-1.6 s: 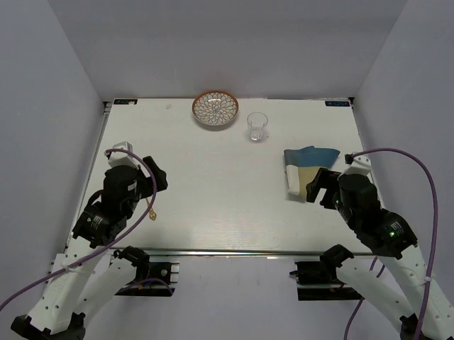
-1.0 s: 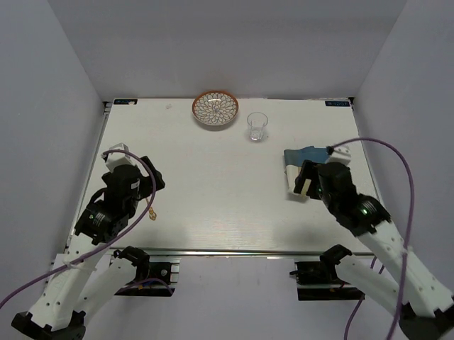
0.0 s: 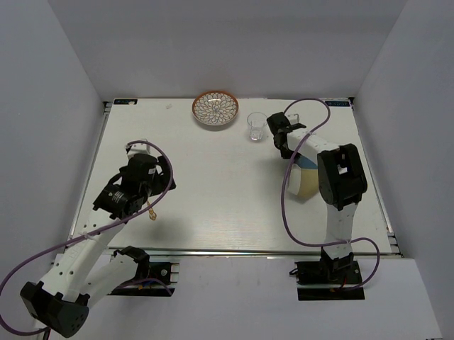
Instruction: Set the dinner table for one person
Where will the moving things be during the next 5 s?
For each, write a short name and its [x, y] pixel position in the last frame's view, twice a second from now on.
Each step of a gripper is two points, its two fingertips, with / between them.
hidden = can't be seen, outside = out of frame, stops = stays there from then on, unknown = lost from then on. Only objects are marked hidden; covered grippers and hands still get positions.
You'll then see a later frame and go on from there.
blue and tan placemat: [311, 171] [289, 179] [268, 186] [256, 193] [258, 194] [258, 194] [254, 186] [246, 173] [237, 192] [239, 195] [239, 195]
robot's left gripper: [146, 184]/[171, 178] [147, 183]/[171, 177] [146, 183]/[170, 176] [146, 183]/[170, 176] [146, 182]/[170, 176] [147, 182]/[172, 176] [149, 183]/[173, 177] [149, 183]/[173, 177] [149, 183]/[173, 177] [151, 190]/[174, 180] [158, 202]/[179, 191]
robot's right gripper: [297, 157]/[298, 157] [262, 151]/[262, 151] [264, 157]/[264, 157] [296, 178]/[315, 190] [279, 173]/[296, 179] [269, 187]/[282, 189] [267, 182]/[267, 182] [245, 168]/[245, 168] [239, 241]/[242, 225] [242, 226]/[257, 228] [226, 239]/[238, 244]

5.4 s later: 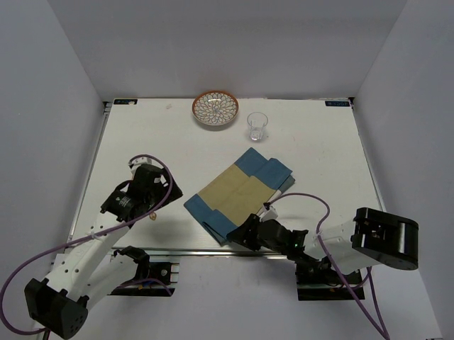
blue and tan placemat: [239, 195] [239, 195] [240, 195] [241, 195] [244, 195] [227, 180] [256, 158] [220, 132] [241, 124] [231, 154] [213, 183]
robot's left gripper: [159, 202]/[180, 191] [161, 203]/[182, 193] [172, 212]/[189, 202] [184, 211]/[193, 205] [193, 203]/[193, 203] [179, 149]/[179, 149] [186, 98]/[186, 98] [174, 84]/[174, 84] [168, 76]/[168, 76] [167, 162]/[167, 162] [159, 180]/[176, 167]
robot's right gripper: [227, 234]/[233, 238] [230, 232]/[230, 232] [240, 224]/[240, 224] [242, 225]/[242, 225] [248, 222]/[248, 222] [281, 185]/[281, 185] [294, 133]/[294, 133] [269, 122]/[269, 122] [305, 93]/[305, 93] [293, 152]/[295, 153] [279, 165]/[298, 168]

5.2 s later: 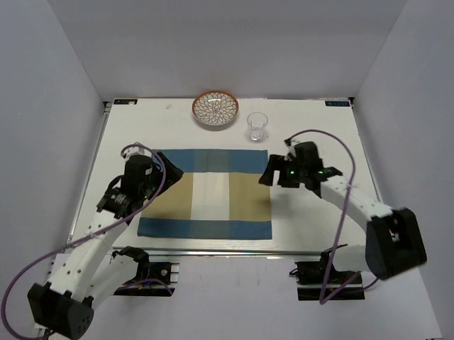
blue and tan placemat: [206, 194] [214, 192] [233, 189] [245, 187] stops
patterned plate with brown rim: [215, 108] [215, 108] [215, 108] [215, 108] [215, 108] [215, 108] [215, 108] [215, 108] [216, 108] [218, 108] [205, 122]
robot's left gripper: [163, 185]/[181, 171] [167, 188]/[186, 175] [166, 190]/[185, 177] [165, 190]/[185, 177] [165, 189]/[184, 177] [164, 188]/[184, 177] [177, 171]/[195, 159] [192, 143]/[207, 129] [197, 134]/[210, 120] [203, 122]/[205, 120] [189, 133]/[189, 133]
robot's right gripper: [259, 181]/[277, 182] [240, 185]/[259, 187] [265, 179]/[286, 181] [273, 181]/[293, 182] [272, 181]/[293, 182] [268, 165]/[289, 166] [269, 164]/[288, 161] [271, 192]/[286, 184] [267, 213]/[278, 205] stops

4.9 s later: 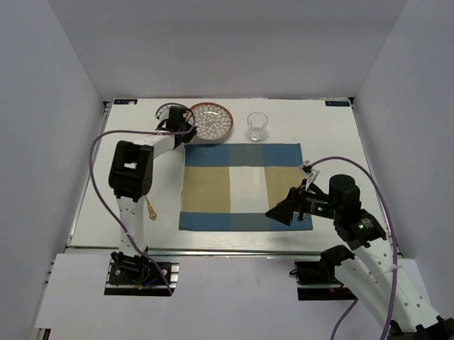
patterned plate with brown rim: [210, 121] [215, 137] [230, 157] [246, 177] [246, 181] stops
robot's left gripper: [194, 132]/[194, 131] [195, 113]/[195, 112] [224, 181]/[224, 181] [227, 178]/[227, 178] [225, 182]/[227, 181] [214, 179]/[231, 172] [181, 193]/[200, 181] [163, 199]/[183, 186] [163, 198]/[186, 193] [167, 197]/[191, 193] [170, 197]/[193, 193]
robot's right gripper: [266, 212]/[277, 205] [269, 211]/[282, 204] [284, 201]/[301, 196] [285, 207]/[303, 202] [285, 209]/[303, 203] [286, 209]/[303, 203] [280, 208]/[296, 204] [260, 171]/[279, 174] [248, 113]/[267, 111] [239, 125]/[255, 120] [248, 128]/[249, 127]

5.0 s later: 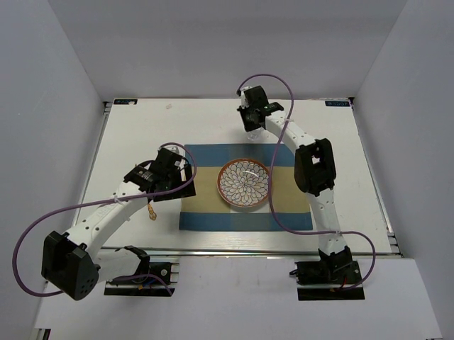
clear drinking glass: [255, 127] [274, 130] [290, 154] [289, 151] stops
robot's left gripper: [170, 197]/[193, 193] [169, 196]/[193, 193] [170, 195]/[193, 191] [170, 195]/[193, 191] [155, 201]/[177, 191] [121, 206]/[137, 189] [111, 201]/[130, 187] [122, 198]/[138, 188] [124, 199]/[135, 192] [127, 196]/[129, 195] [125, 194]/[128, 192]
robot's right gripper: [247, 128]/[248, 128] [270, 127]/[272, 127] [282, 152]/[283, 152] [271, 149]/[288, 148] [258, 128]/[279, 126] [242, 192]/[257, 186] [239, 205]/[250, 196] [238, 209]/[247, 199] [239, 209]/[248, 199] [241, 207]/[251, 196] [243, 205]/[255, 194]

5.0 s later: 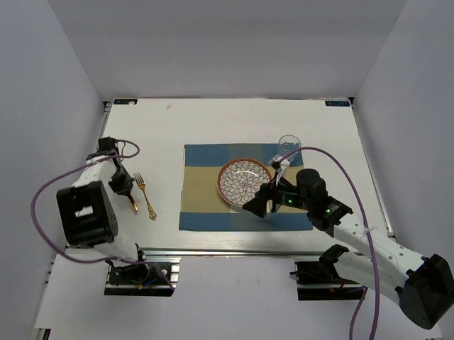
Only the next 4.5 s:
gold knife: [126, 186] [133, 163] [201, 163] [259, 178] [287, 186] [293, 190] [294, 193] stops
robot's left gripper: [125, 193]/[128, 192] [137, 168]/[139, 167] [208, 174]/[211, 173] [263, 182]/[265, 181] [287, 191]/[290, 190] [292, 194]/[295, 193] [294, 199]/[296, 198] [294, 200]/[297, 199] [293, 200]/[299, 198] [280, 201]/[298, 197]
robot's right gripper: [243, 205]/[255, 194] [247, 198]/[262, 191] [265, 179]/[285, 177] [289, 175]/[313, 177] [296, 179]/[320, 181] [298, 180]/[322, 182] [298, 182]/[322, 184] stops

